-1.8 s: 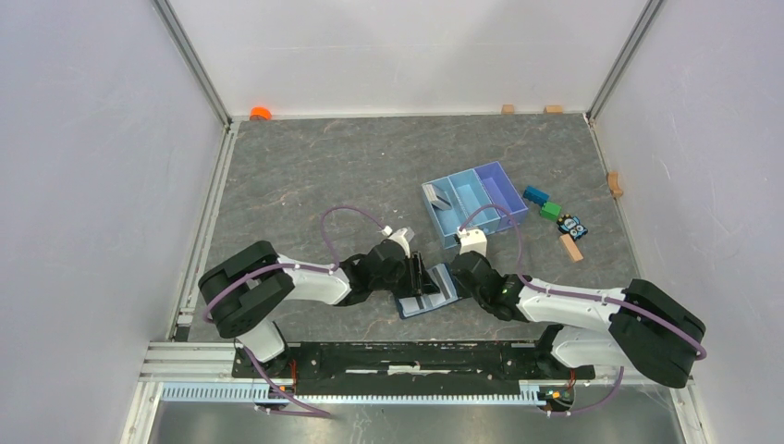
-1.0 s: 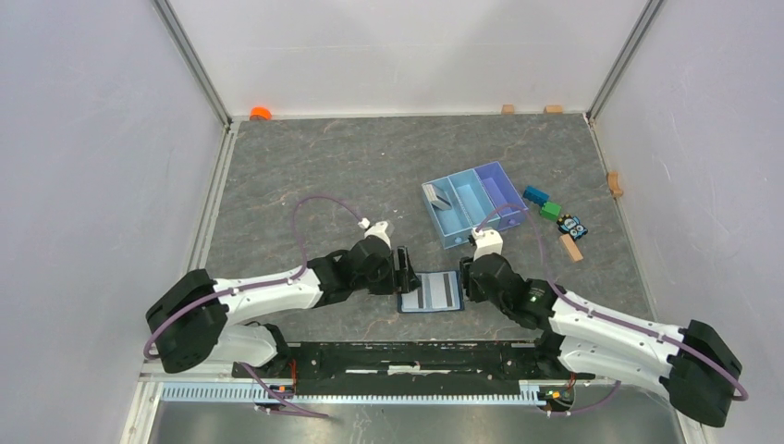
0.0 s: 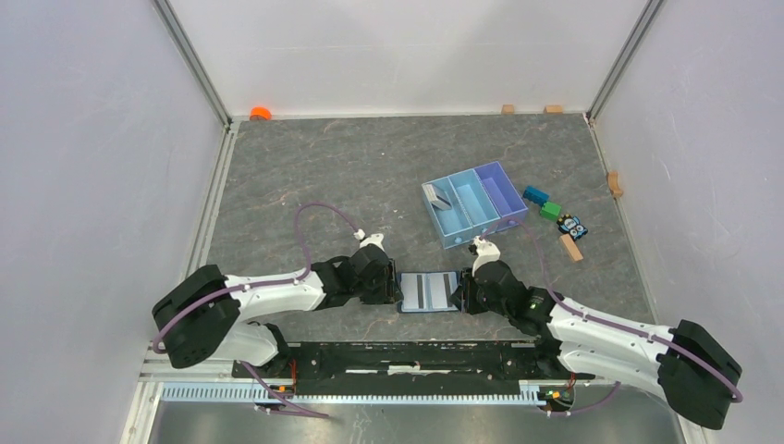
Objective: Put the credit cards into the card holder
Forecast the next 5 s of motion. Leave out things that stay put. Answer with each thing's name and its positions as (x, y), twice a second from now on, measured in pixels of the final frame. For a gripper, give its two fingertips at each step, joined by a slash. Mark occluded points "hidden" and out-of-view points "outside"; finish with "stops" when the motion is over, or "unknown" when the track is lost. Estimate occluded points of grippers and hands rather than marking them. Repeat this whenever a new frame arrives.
robot's left gripper: (388, 297)/(402, 296) (395, 297)/(399, 297) (399, 297)/(401, 297) (404, 297)/(407, 297) (397, 295)/(409, 294) (364, 281)/(386, 277) (335, 227)/(365, 225) (322, 224)/(353, 225) stops
robot's right gripper: (451, 298)/(456, 297) (448, 298)/(453, 297) (446, 293)/(449, 293) (440, 286)/(444, 285) (427, 293)/(432, 291) (416, 262)/(438, 251) (437, 214)/(466, 199) (417, 198)/(444, 181) (417, 206)/(441, 190) (414, 208)/(436, 193) (407, 208)/(427, 194)

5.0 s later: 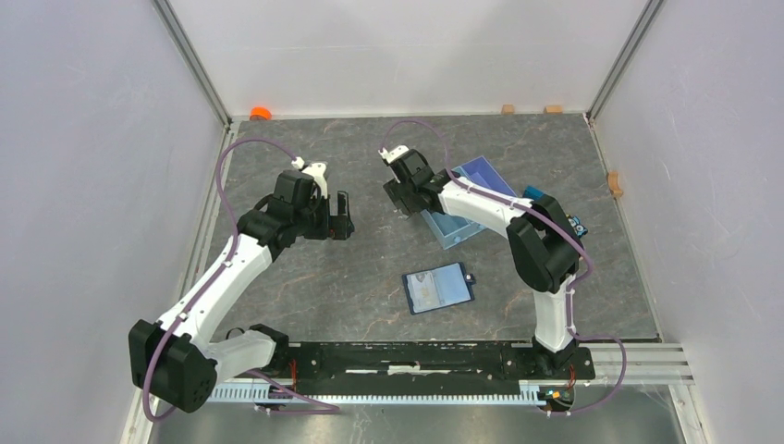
silver credit card: hidden hidden hidden hidden (416, 279) (411, 284) (412, 270) (425, 271) (444, 283) stops
robot's left gripper: (321, 226)/(352, 228) (320, 226)/(352, 227) (321, 226)/(352, 228) (357, 231)/(380, 242) (400, 274)/(410, 295) (409, 293)/(409, 293) (416, 283)/(416, 283) (404, 277)/(420, 285) (394, 294)/(414, 295) (397, 297)/(414, 298) (401, 296)/(416, 296)
robot's right gripper: (407, 208)/(427, 194) (414, 198)/(421, 194) (424, 191)/(424, 191) (432, 189)/(432, 189) (414, 273)/(414, 273) (414, 277)/(419, 257) (417, 276)/(418, 271) (429, 269)/(429, 269) (452, 286)/(452, 286) (447, 282)/(447, 282) (445, 283)/(445, 283)

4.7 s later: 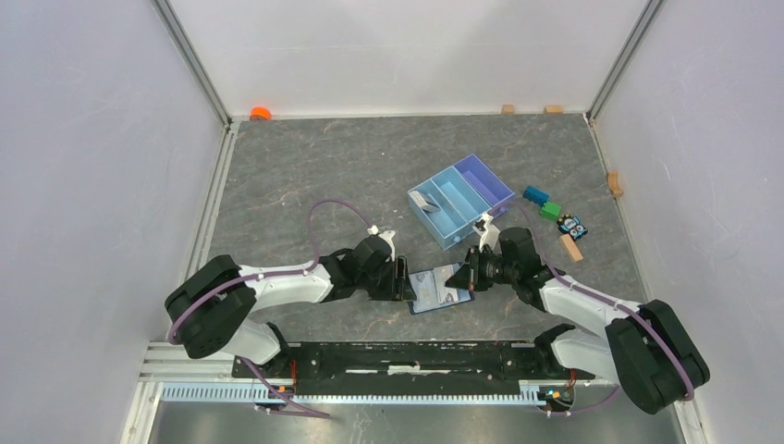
robot's left gripper: (399, 296)/(415, 297) (403, 295)/(416, 296) (408, 294)/(414, 294) (410, 292)/(413, 292) (414, 290)/(414, 290) stops

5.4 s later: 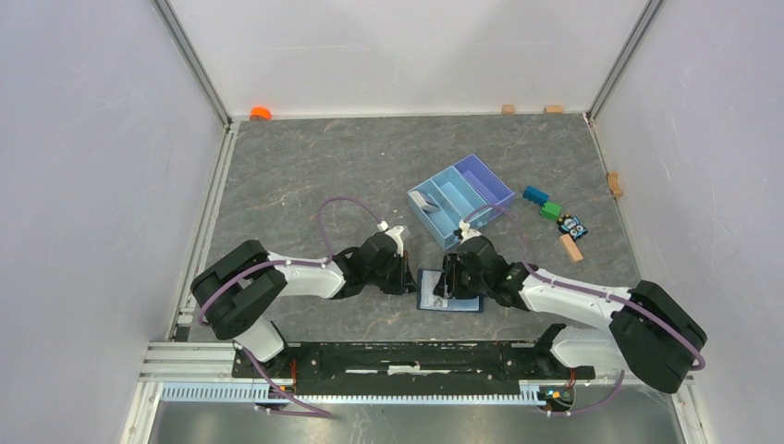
blue three-compartment tray: (461, 200) (461, 200) (461, 200) (461, 200) (461, 200) (461, 200) (458, 200) (454, 200) (450, 200) (445, 201) (443, 201)
robot's left gripper: (418, 290)/(418, 290) (416, 294)/(416, 294) (372, 275)/(398, 273) (327, 223)/(357, 223) (321, 230)/(351, 230) (320, 231)/(351, 230) (320, 231)/(351, 230) (320, 230)/(351, 230) (320, 230)/(351, 230) (323, 233)/(353, 234) (363, 245)/(384, 256)
robot's right gripper: (434, 292)/(445, 292) (430, 292)/(443, 289) (420, 243)/(450, 228) (409, 207)/(436, 189) (405, 210)/(428, 192) (404, 215)/(425, 198) (395, 212)/(417, 196) (400, 206)/(413, 197) (404, 199)/(408, 197) (408, 191)/(408, 191) (417, 231)/(417, 231)

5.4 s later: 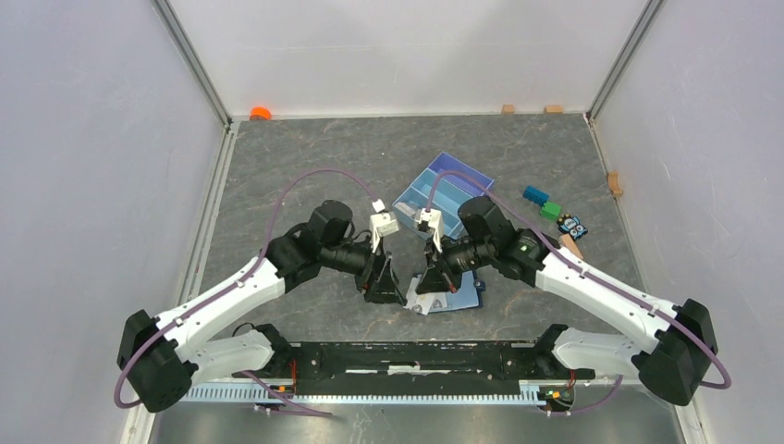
robot's left gripper: (399, 283)/(406, 301) (408, 305)/(408, 305) (410, 297)/(410, 297) (429, 296)/(429, 296) (436, 295)/(436, 295) (437, 297)/(437, 297) (431, 298)/(431, 298) (431, 297)/(431, 297) (434, 298)/(434, 298) (436, 297)/(436, 297) (429, 292)/(429, 292)
robot's right gripper: (416, 290)/(416, 290) (410, 297)/(410, 295) (441, 267)/(462, 253) (467, 286)/(487, 281) (465, 286)/(476, 284) (473, 285)/(473, 285) stops

